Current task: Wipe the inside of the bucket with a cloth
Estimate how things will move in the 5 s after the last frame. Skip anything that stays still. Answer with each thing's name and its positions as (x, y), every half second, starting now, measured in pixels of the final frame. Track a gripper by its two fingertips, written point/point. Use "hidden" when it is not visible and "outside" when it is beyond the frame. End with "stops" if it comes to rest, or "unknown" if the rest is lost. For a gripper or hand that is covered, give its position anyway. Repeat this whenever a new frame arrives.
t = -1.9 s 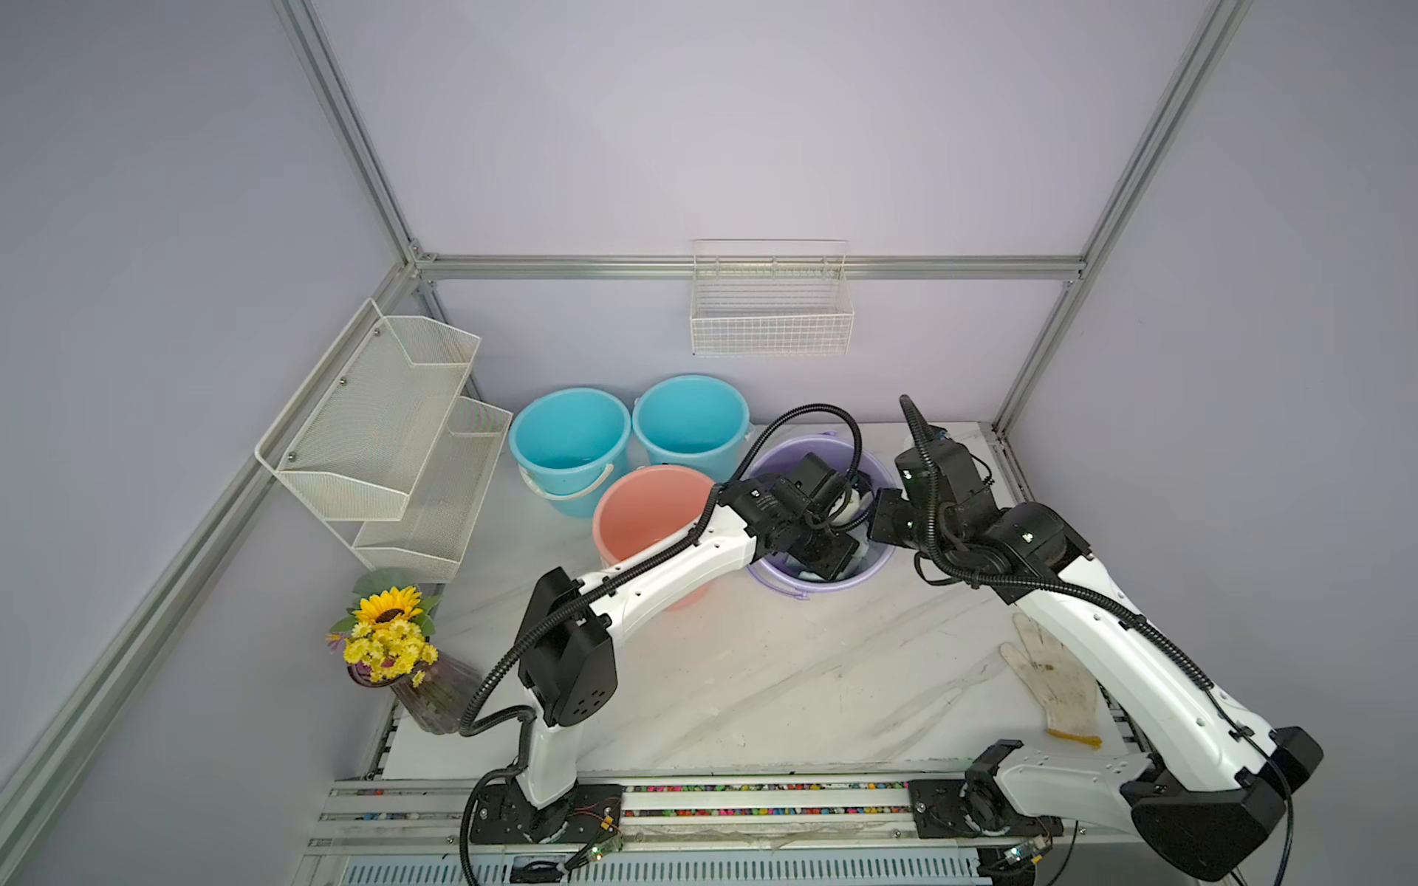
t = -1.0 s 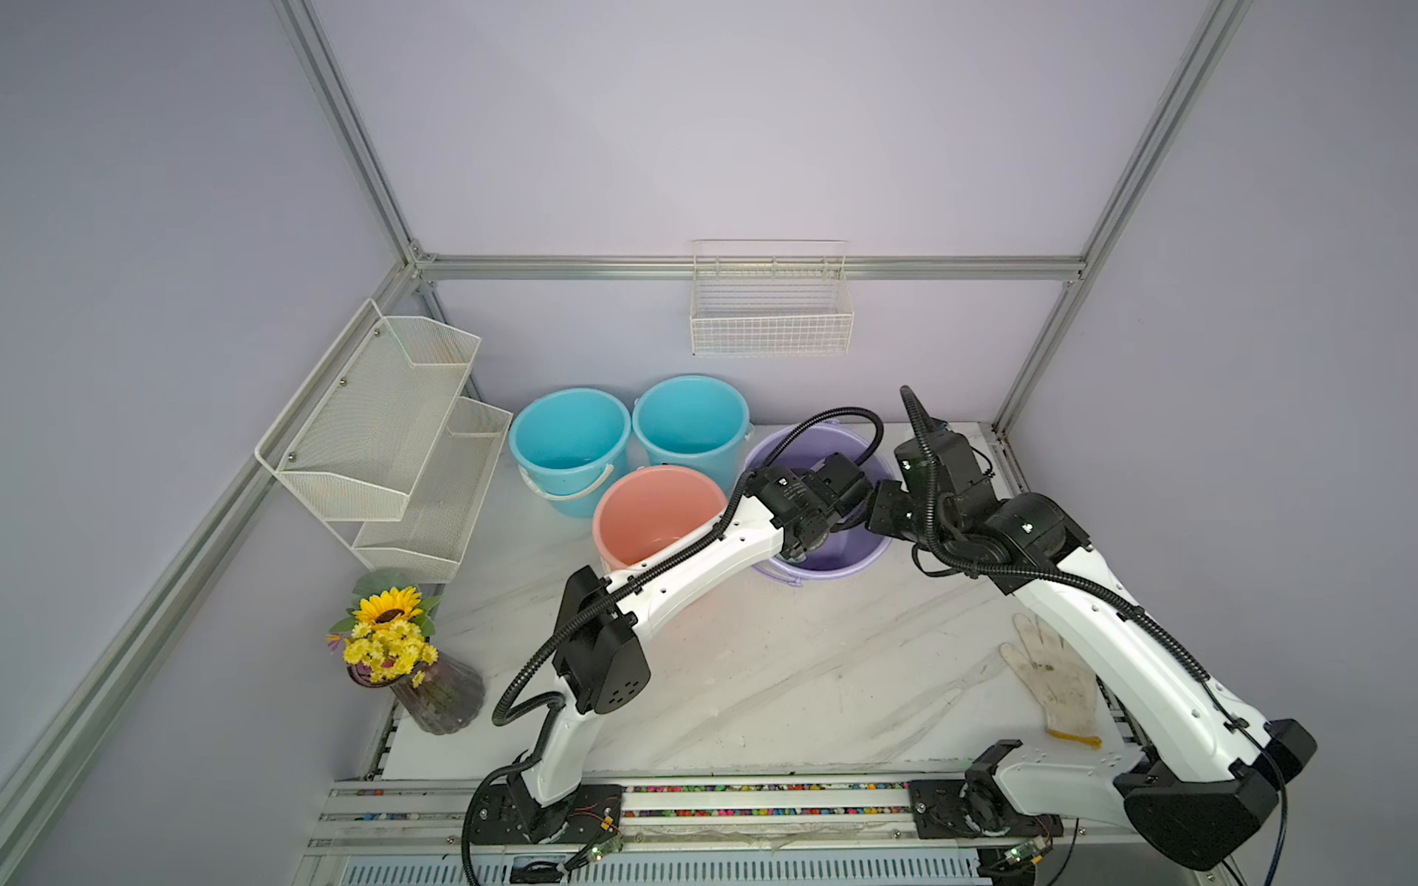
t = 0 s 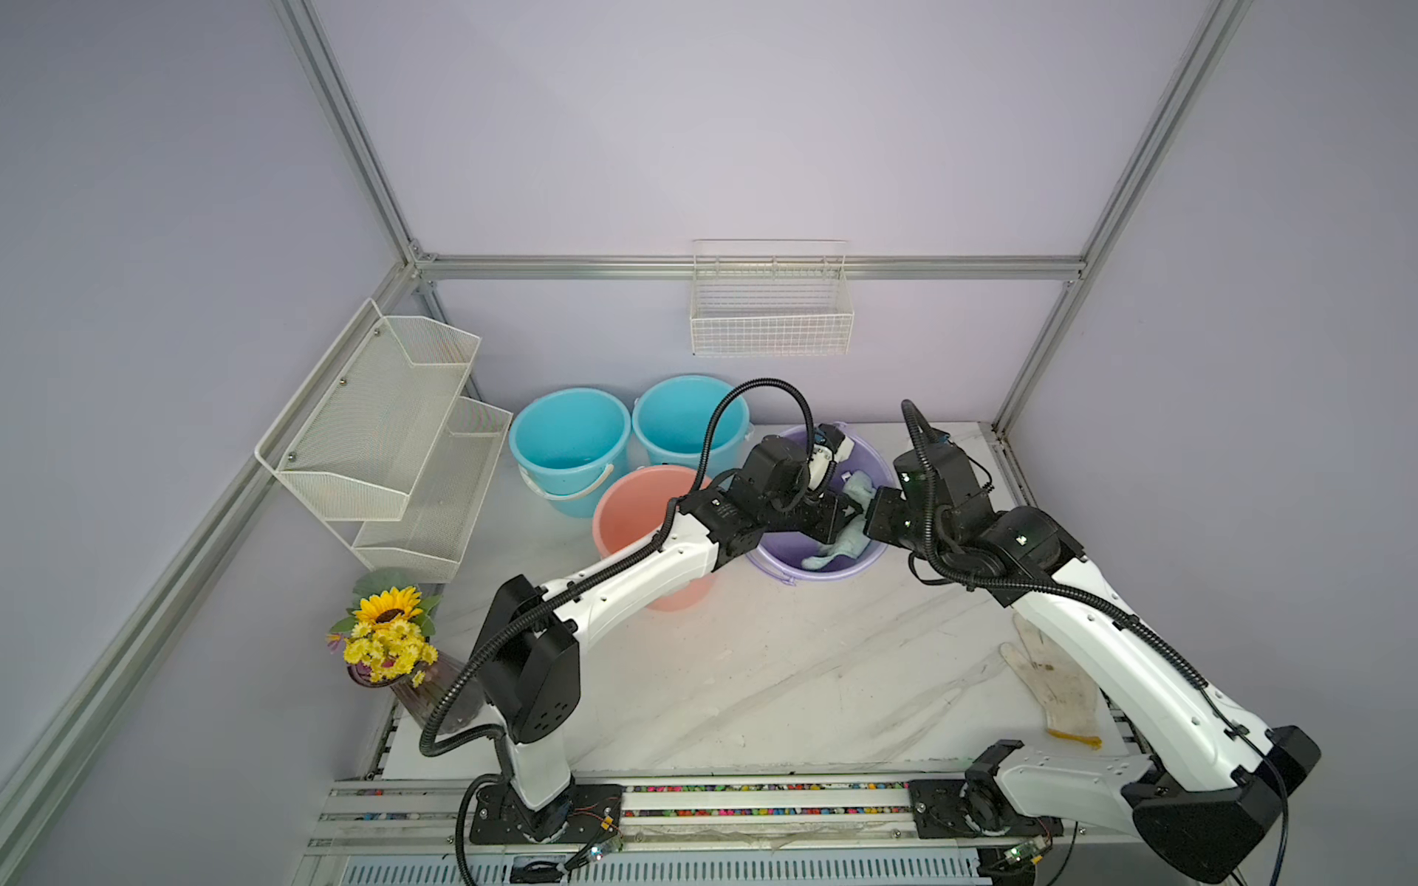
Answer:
mint green cloth: (844, 523) (805, 550) (778, 560) hidden (834, 528) (856, 540) (837, 547) (842, 549) (838, 561) (832, 557) (825, 555)
left gripper: (860, 514)/(855, 523) (818, 550)/(811, 554) (806, 546)/(798, 548) (828, 524)/(819, 526) (846, 524)/(839, 528) (869, 532)/(864, 541) (870, 543)/(866, 552) (867, 550)/(862, 557) (855, 565)/(847, 571) (848, 562)/(839, 570) (839, 560)/(830, 568)

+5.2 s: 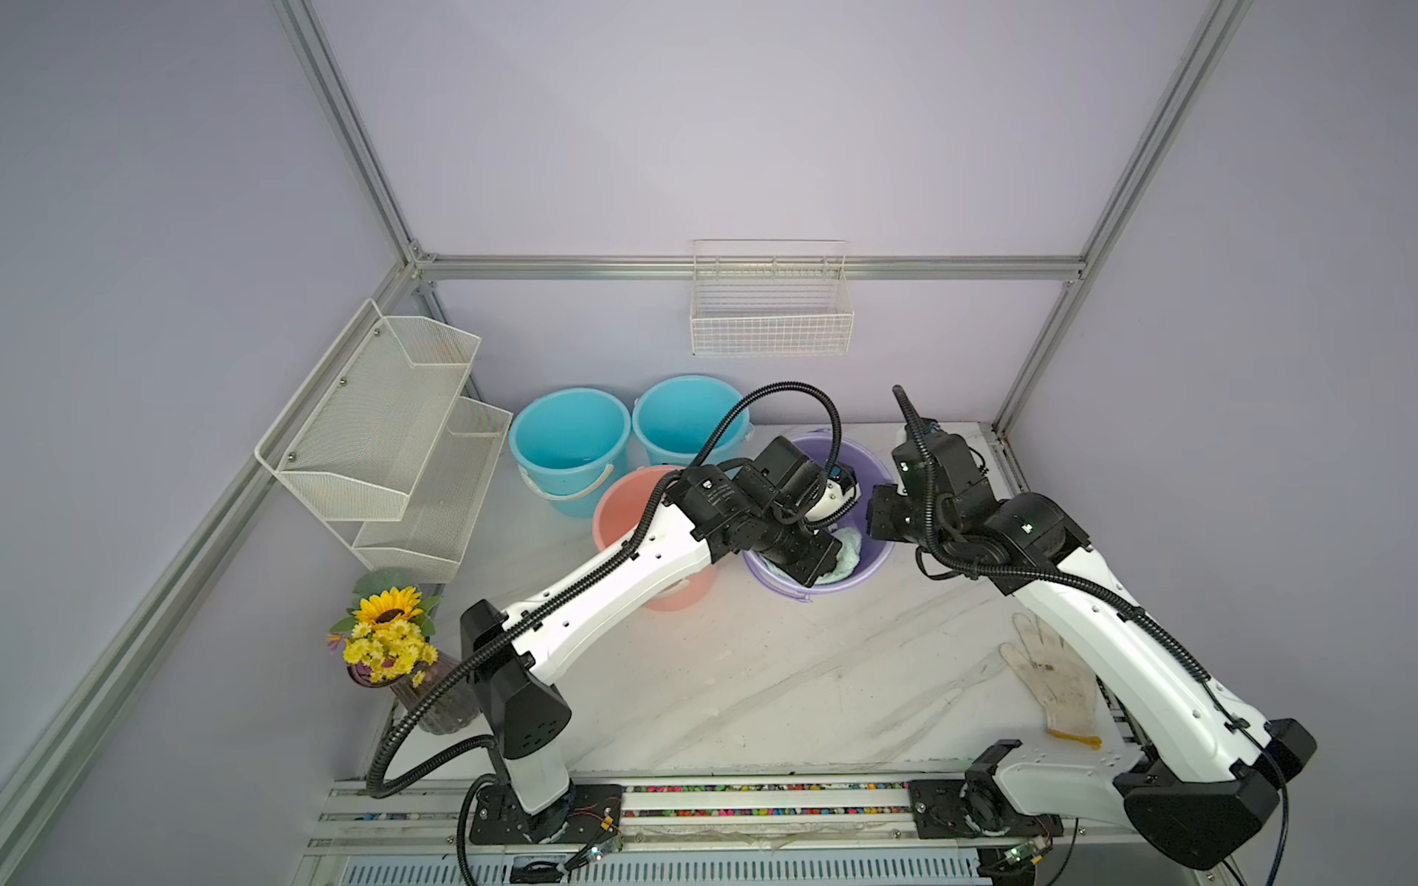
left gripper: (833, 563)/(824, 569) (831, 571)/(822, 578) (826, 569)/(818, 576) (822, 567)/(813, 574) (827, 571)/(818, 577) (827, 571)/(818, 578) (819, 569)/(810, 575) (815, 568)/(806, 575) (814, 569)/(805, 576) (810, 566)/(801, 573) (802, 558)/(793, 565)

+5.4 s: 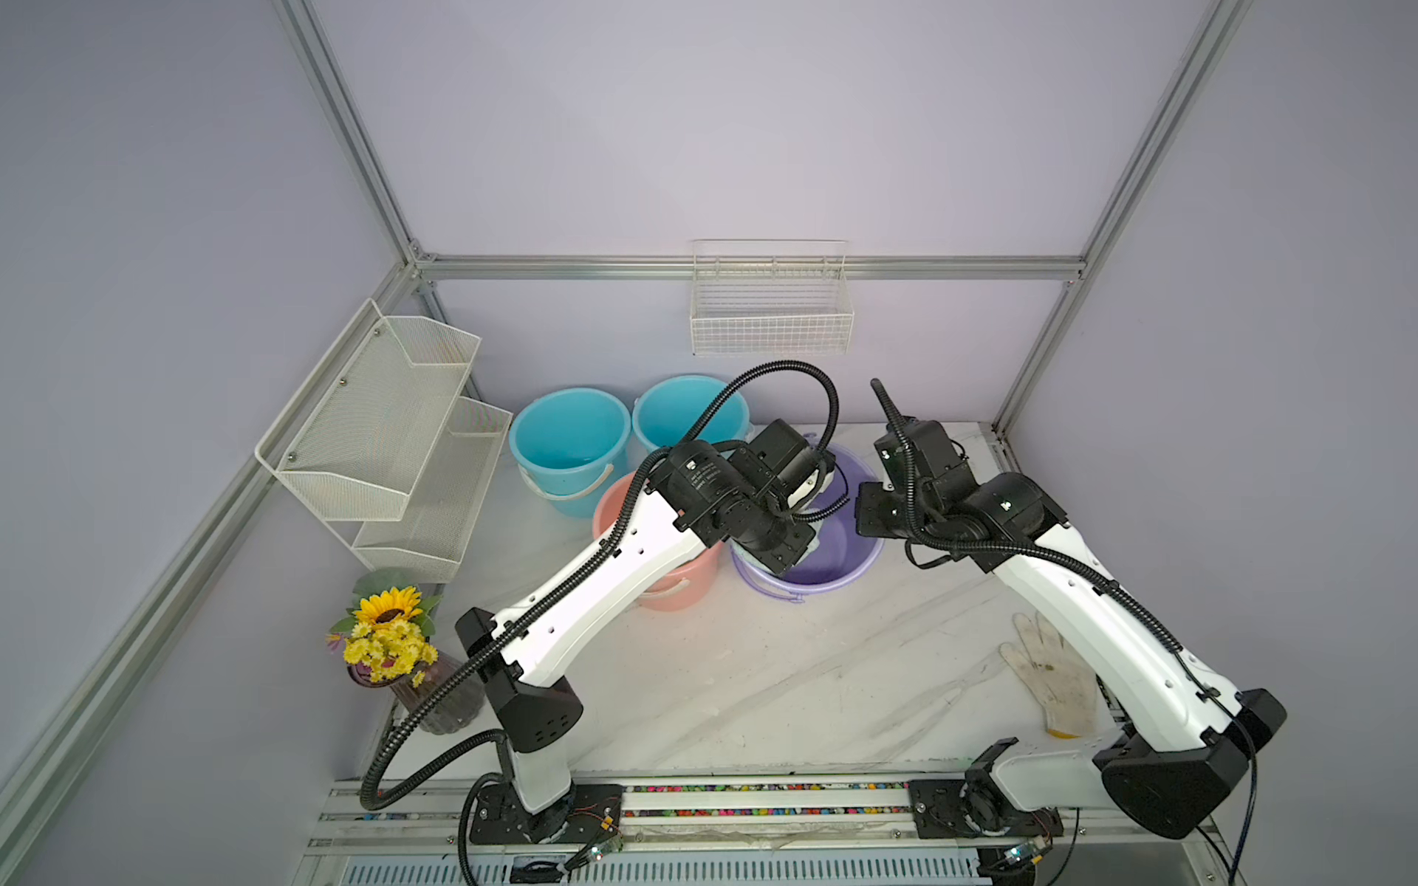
purple bucket: (806, 516) (806, 516) (802, 513) (793, 509) (793, 508) (793, 513) (793, 518) (794, 505) (793, 510) (793, 506) (792, 481)
mint green cloth: (791, 547) (776, 552) hidden hidden hidden hidden hidden (800, 525) (824, 525) (822, 516) (823, 480)
left gripper: (795, 552)/(787, 558) (788, 556)/(779, 560) (789, 551)/(780, 555) (772, 535)/(763, 537) (777, 524)/(768, 527) (782, 532)/(773, 535) (787, 540)/(778, 543) (805, 520)/(797, 523) (828, 529)/(821, 535) (839, 507)/(835, 516) (832, 468)/(833, 476)

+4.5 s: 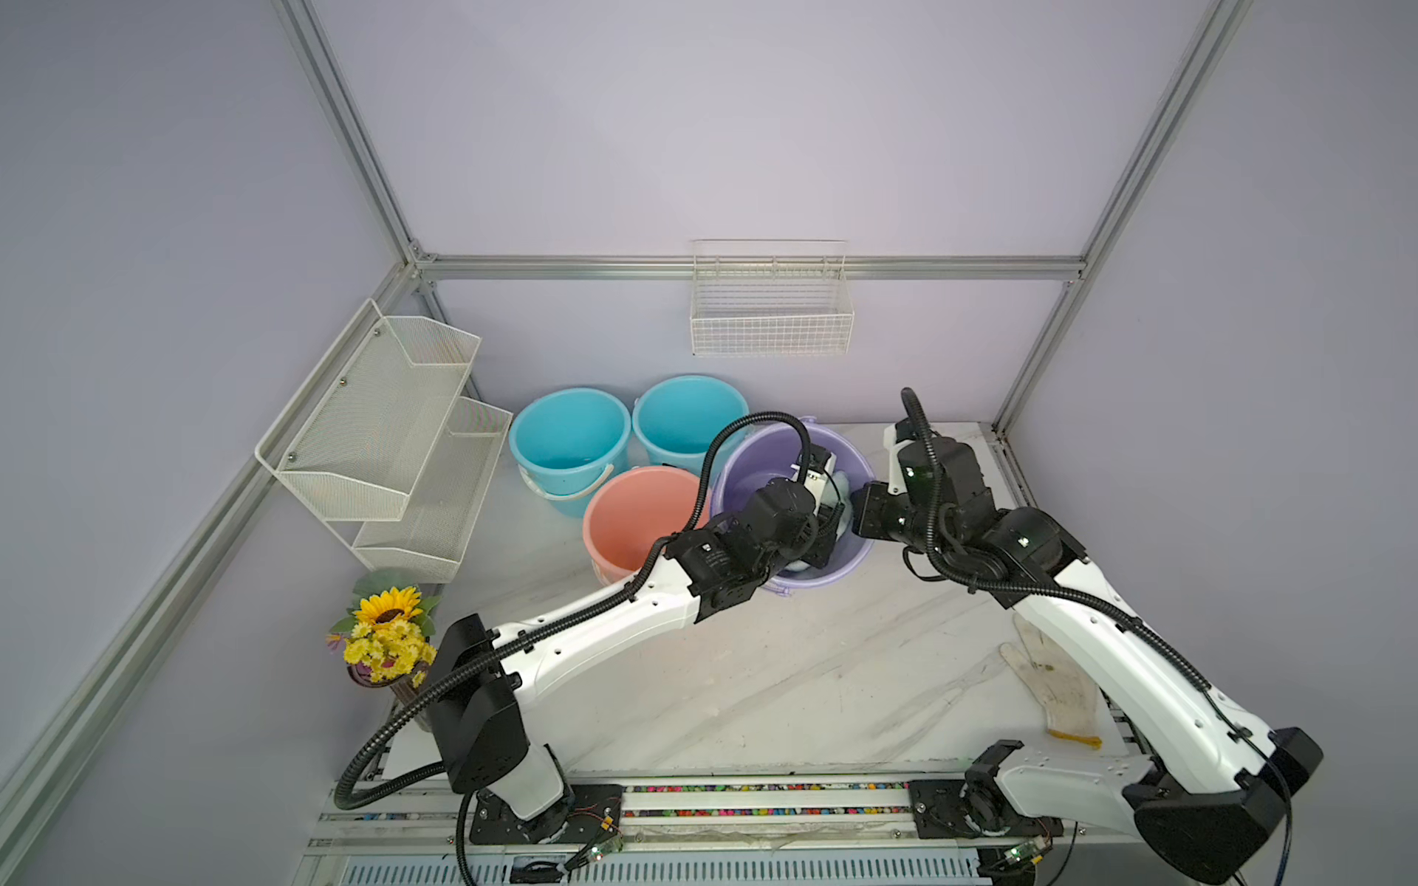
purple bucket: (793, 507) (792, 483) (791, 459) (789, 448) (787, 451) (795, 448) (806, 444) (814, 448) (807, 465) (799, 470) (795, 470)
mint green cloth: (822, 518) (823, 482) (824, 446) (820, 433) (815, 437) (825, 451) (826, 480) (795, 520) (761, 515) (792, 477) (837, 463)
left gripper: (840, 509)/(835, 518) (833, 471)/(834, 479) (825, 432)/(832, 439) (816, 416)/(825, 422) (815, 419)/(824, 423) (834, 436)/(840, 443) (843, 467)/(845, 476) (816, 507)/(812, 515) (773, 505)/(764, 512) (799, 461)/(794, 468) (850, 445)/(848, 453)
right gripper: (857, 514)/(869, 518) (856, 500)/(867, 506) (854, 485)/(865, 493) (849, 479)/(860, 488) (843, 482)/(854, 491) (849, 479)/(860, 488) (860, 473)/(871, 481) (866, 470)/(877, 478) (857, 480)/(869, 487) stops

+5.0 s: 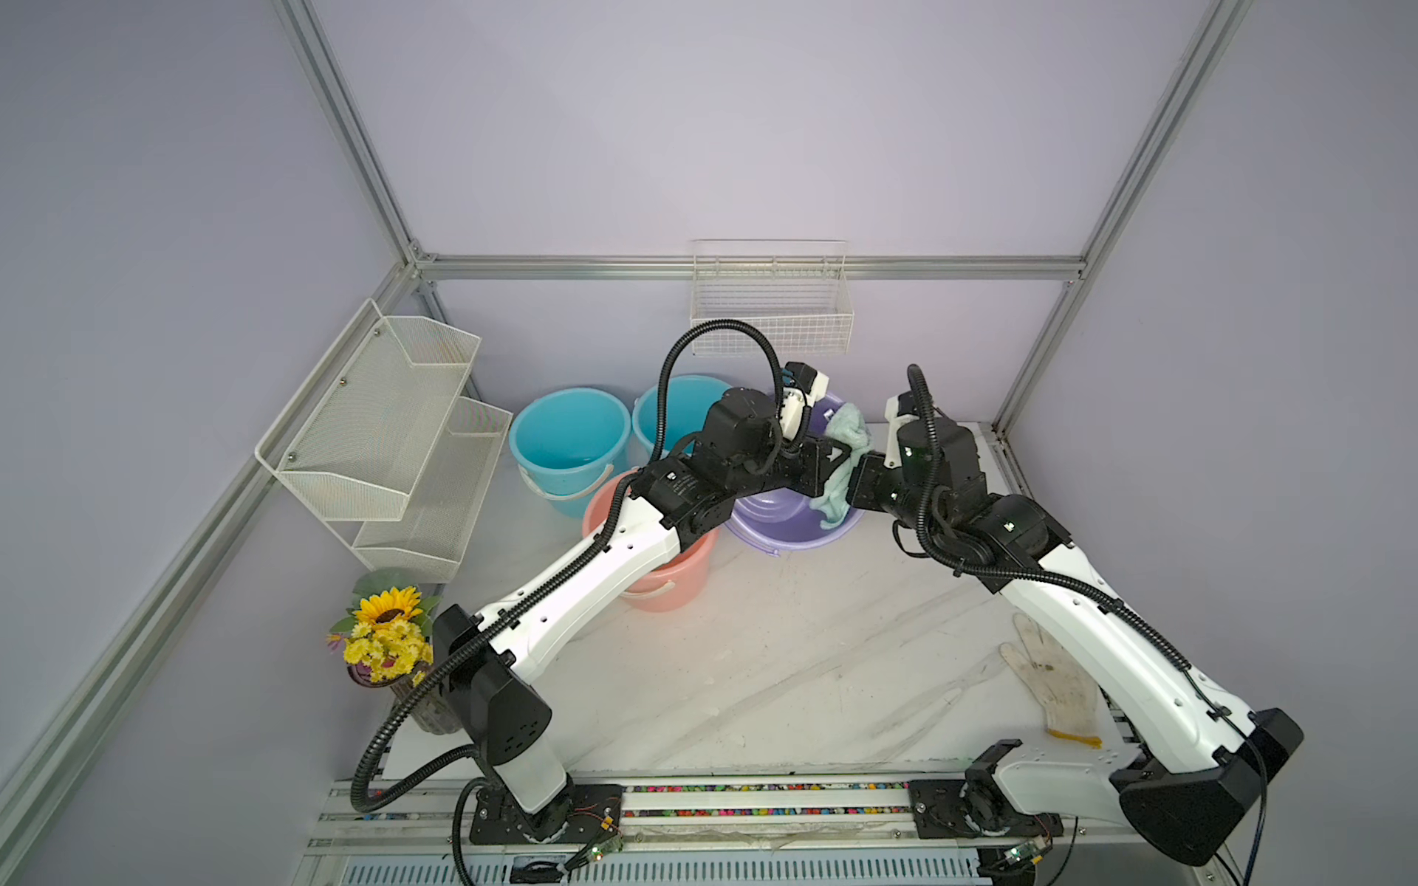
purple bucket: (795, 470) (805, 468) (807, 467) (809, 463) (811, 459) (811, 456) (800, 471) (790, 471) (809, 458) (825, 452) (826, 455)
mint green cloth: (837, 463) (819, 506) (788, 511) (781, 478) (814, 453) (840, 465) (821, 508) (773, 504) (729, 477) (681, 485) (629, 546)
left gripper: (851, 447)/(849, 456) (819, 500)/(814, 509) (784, 507)/(776, 515) (779, 473)/(771, 478) (816, 441)/(812, 447) (848, 453)/(846, 462) (825, 511)/(819, 520) (767, 508)/(759, 515) (721, 486)/(714, 494) (674, 491)/(666, 499) (630, 537)/(621, 543)
right gripper: (853, 483)/(864, 490) (859, 483)/(870, 490) (860, 482)/(872, 488) (862, 477)/(873, 483) (865, 473)/(876, 480) (866, 472)/(877, 478) (858, 480)/(869, 486) (850, 478)/(861, 484) (864, 459)/(874, 464) (873, 443)/(882, 448) (871, 437)/(880, 442)

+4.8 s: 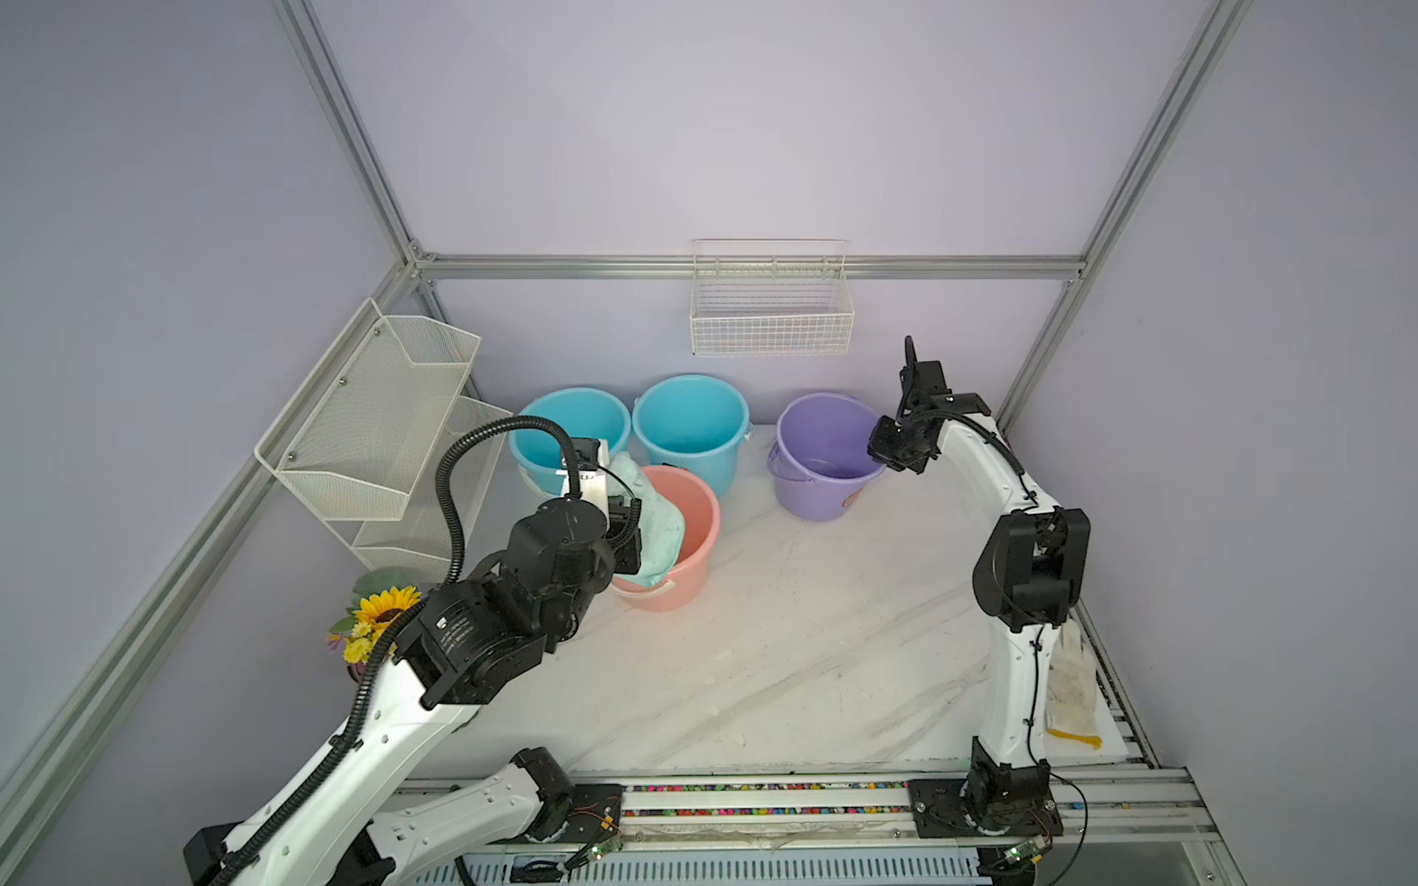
mint green cloth: (645, 525) (605, 578) (687, 567) (779, 570) (811, 594) stops
left gripper: (640, 521)/(631, 527) (614, 563)/(605, 567) (690, 549)/(681, 555) (786, 548)/(771, 551) (824, 571)/(789, 569) (740, 549)/(711, 554) (656, 527)/(634, 538) (608, 543)/(575, 548) (592, 553)/(552, 554) (585, 555)/(532, 558) (589, 549)/(518, 558)
right gripper: (871, 441)/(880, 445) (871, 432)/(880, 436) (887, 436)/(906, 444) (901, 450)/(920, 459) (886, 490)/(906, 501) (864, 502)/(883, 513) (842, 514)/(860, 525) (858, 519)/(881, 529) (876, 541)/(909, 544) (885, 548)/(931, 549) (884, 536)/(939, 538)

